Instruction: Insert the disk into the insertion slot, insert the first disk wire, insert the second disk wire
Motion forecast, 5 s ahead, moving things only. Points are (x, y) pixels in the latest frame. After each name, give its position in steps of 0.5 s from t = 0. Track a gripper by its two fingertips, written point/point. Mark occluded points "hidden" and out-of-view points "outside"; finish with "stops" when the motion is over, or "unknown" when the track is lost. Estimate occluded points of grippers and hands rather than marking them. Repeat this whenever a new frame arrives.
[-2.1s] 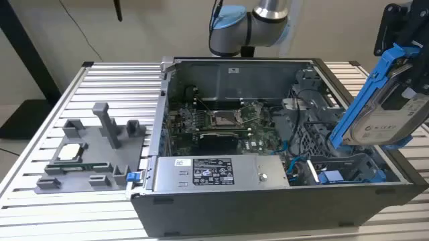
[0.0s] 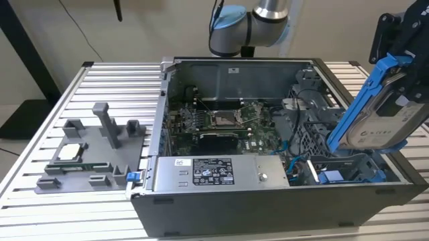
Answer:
hard disk in blue caddy: (382, 107) (379, 111) (376, 114) (375, 117) (374, 117) (373, 118) (370, 122) (368, 124) (367, 126) stops
gripper: (378, 107)/(378, 107) (375, 111)/(375, 111) (372, 114)/(372, 114) (370, 116)/(370, 116) (370, 116)/(370, 116) (368, 118)/(368, 118) (366, 121)/(366, 121) (363, 123)/(363, 123) stops

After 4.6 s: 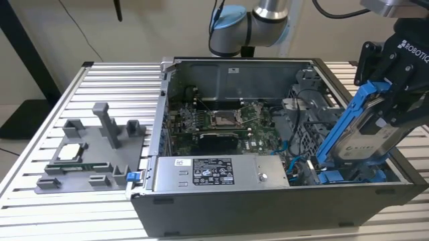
hard disk in blue caddy: (367, 127) (366, 127) (365, 129) (363, 130) (361, 132) (360, 134) stops
gripper: (362, 125)/(362, 125) (361, 126)/(361, 126) (359, 127)/(359, 127) (358, 128)/(358, 128) (356, 130)/(356, 130) (356, 132)/(356, 132) stops

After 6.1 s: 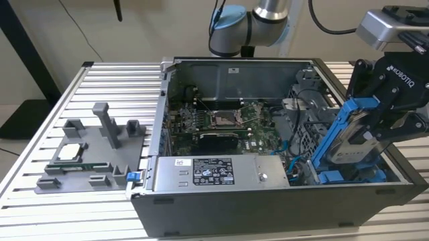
hard disk in blue caddy: (357, 136) (359, 132) (360, 131) (360, 132) (357, 136) (353, 139) (350, 143) (346, 150) (343, 158) (339, 166) (335, 174)
gripper: (351, 136)/(351, 136) (355, 130)/(355, 130) (354, 128)/(354, 128) (355, 130)/(355, 130) (355, 134)/(355, 134) (353, 137)/(353, 137) (351, 139)/(351, 139) (350, 139)/(350, 139) (345, 110)/(374, 154) (347, 105)/(376, 149) (347, 103)/(375, 146)

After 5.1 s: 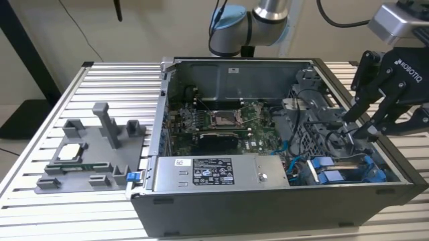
gripper: (346, 102)/(374, 145) (342, 103)/(368, 145) (338, 102)/(363, 143) (335, 102)/(357, 142) (332, 101)/(353, 141) (331, 100)/(350, 139) (331, 100)/(349, 139) (330, 100)/(348, 140) (331, 108)/(342, 133) (333, 123)/(333, 123) (334, 125)/(334, 125)

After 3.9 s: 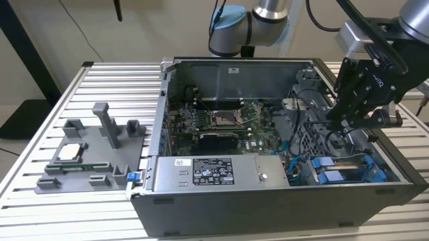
black disk wire: (322, 123) (322, 123) (322, 124) (323, 125) (324, 126) (325, 127) (326, 128) (327, 129) (329, 130) (331, 131) (334, 132)
gripper: (330, 100)/(347, 140) (333, 123)/(333, 123) (334, 124)/(334, 124) (335, 127)/(335, 127) (336, 129)/(336, 129) (336, 130)/(336, 130) (338, 133)/(338, 133) (340, 135)/(340, 135) (343, 138)/(343, 138) (346, 141)/(346, 141) (350, 145)/(350, 145)

